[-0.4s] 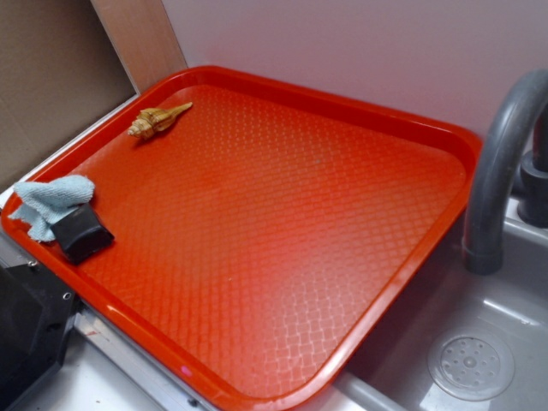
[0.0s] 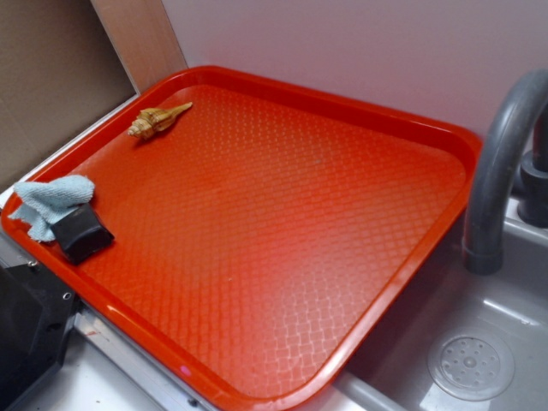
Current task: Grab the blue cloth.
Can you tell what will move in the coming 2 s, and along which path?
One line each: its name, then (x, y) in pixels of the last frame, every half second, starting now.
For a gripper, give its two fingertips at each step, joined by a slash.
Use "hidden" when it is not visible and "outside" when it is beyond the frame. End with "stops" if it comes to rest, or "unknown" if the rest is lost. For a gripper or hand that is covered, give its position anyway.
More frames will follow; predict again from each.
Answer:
black robot gripper: outside (11, 108)/(75, 117) (0, 175)/(60, 171) (16, 198)/(60, 196) (25, 212)/(61, 211)

